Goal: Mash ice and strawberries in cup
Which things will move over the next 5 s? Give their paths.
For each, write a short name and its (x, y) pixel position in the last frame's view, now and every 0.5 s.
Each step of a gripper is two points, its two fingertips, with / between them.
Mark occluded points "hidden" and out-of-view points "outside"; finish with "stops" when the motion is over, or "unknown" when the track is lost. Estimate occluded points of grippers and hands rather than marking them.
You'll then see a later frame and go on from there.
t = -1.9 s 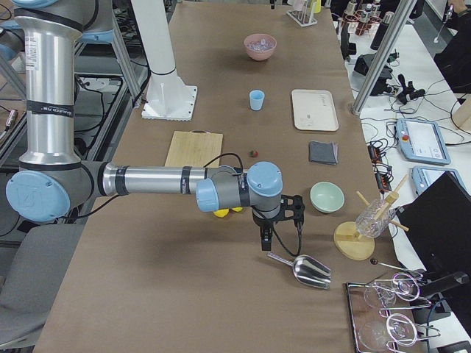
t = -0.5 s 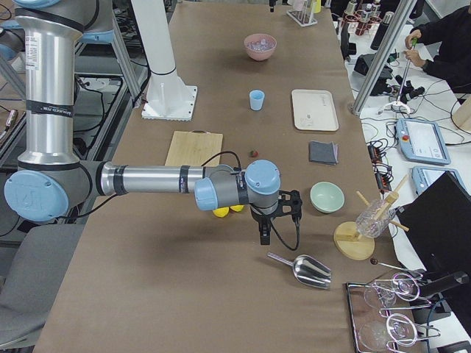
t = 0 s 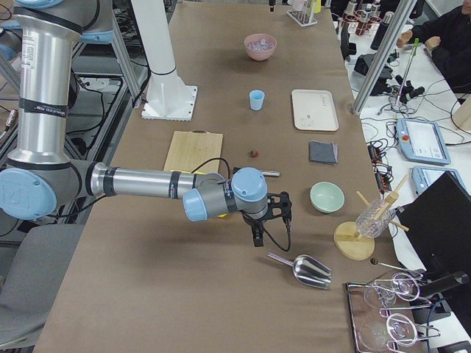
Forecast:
robot's left gripper: (272, 8)/(270, 14) (271, 7)/(270, 13) (266, 7)/(265, 13) (268, 18)/(270, 24) (267, 30)/(271, 37) (264, 37)/(268, 44) (262, 39)/(265, 44) (261, 40)/(264, 45) (261, 42)/(263, 46) (262, 43)/(263, 45) (263, 40)/(264, 42)

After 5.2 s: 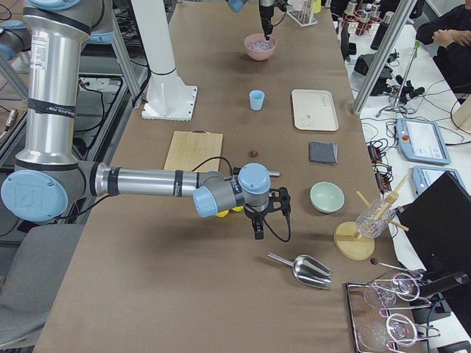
clear ice cube: (267, 39) (263, 54) (260, 68) (256, 83) hidden hidden hidden hidden hidden hidden hidden
robot's left gripper: (265, 41)/(266, 43) (260, 58)/(261, 60) (257, 74)/(258, 76) (254, 84)/(255, 86) (254, 90)/(254, 92) (256, 83)/(259, 90) (264, 61)/(264, 69) (266, 39)/(262, 48) (266, 34)/(260, 41) (266, 36)/(260, 44) (264, 40)/(259, 48)
robot's right gripper: (256, 211)/(259, 234) (258, 206)/(261, 229) (260, 201)/(264, 223) stops

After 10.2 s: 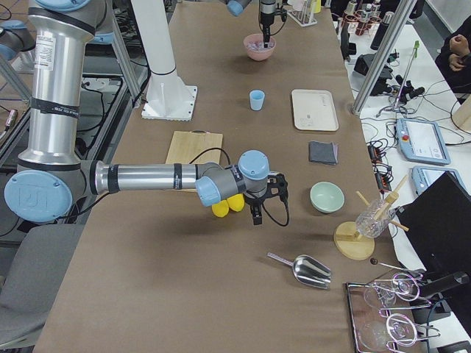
clear ice cube: (266, 46) (264, 60) (262, 74) (261, 88) hidden hidden hidden hidden hidden hidden hidden
robot's left gripper: (263, 45)/(264, 49) (261, 64)/(263, 68) (260, 80)/(261, 84) (258, 87)/(259, 91) (257, 87)/(258, 92) (260, 81)/(263, 88) (264, 65)/(265, 72) (269, 54)/(268, 62) (273, 38)/(271, 47) (276, 32)/(273, 41) (276, 31)/(273, 40)
robot's right gripper: (253, 198)/(257, 220) (259, 190)/(263, 212) (265, 174)/(269, 195) (265, 164)/(268, 184) (264, 162)/(268, 182) (267, 153)/(270, 172) (265, 134)/(267, 151) (254, 135)/(257, 149) (250, 138)/(253, 152) (251, 145)/(254, 157) (253, 151)/(255, 158)

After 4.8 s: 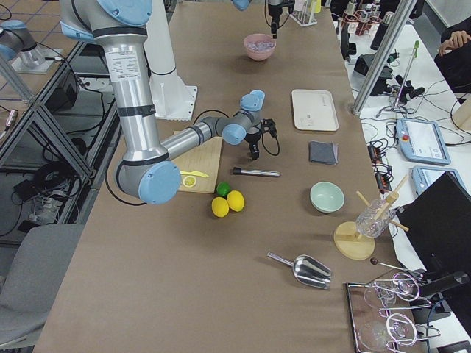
red strawberry: (255, 155) (258, 148) (259, 136) (257, 117) (255, 98) (255, 92) (257, 95) hidden hidden hidden hidden
robot's left gripper: (276, 31)/(273, 41) (276, 31)/(273, 40) (278, 22)/(274, 31) (274, 14)/(269, 23) (272, 13)/(268, 22) (272, 14)/(268, 22) (272, 14)/(268, 22) (274, 14)/(269, 23) (275, 10)/(272, 19) (275, 7)/(272, 15) (275, 3)/(272, 10)
robot's right gripper: (252, 149)/(255, 159) (255, 151)/(256, 156) (260, 130)/(261, 135) (259, 101)/(260, 106) (256, 88)/(257, 93) (254, 86)/(255, 91) (256, 86)/(257, 92) (260, 83)/(262, 95) (258, 99)/(259, 112) (261, 127)/(260, 141) (265, 152)/(264, 166)

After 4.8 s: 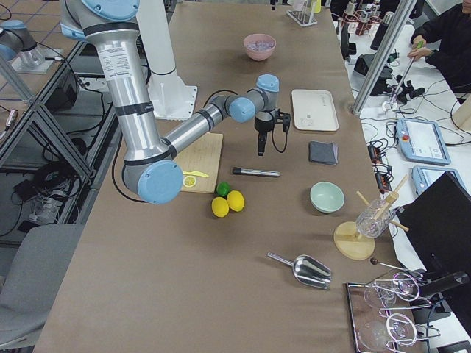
steel muddler with black tip: (256, 173) (256, 173) (256, 173) (257, 171) (259, 160) (262, 135) (265, 109) (269, 85) (275, 69) (276, 64) (274, 69)
robot's right gripper: (262, 142)/(261, 156) (268, 161)/(266, 175) (267, 169)/(266, 179) (266, 173)/(265, 177) (270, 158)/(269, 163) (275, 132)/(274, 137) (278, 104)/(278, 109) (277, 79)/(278, 84) (282, 59)/(284, 64) (286, 52)/(287, 57) (286, 59)/(288, 64)

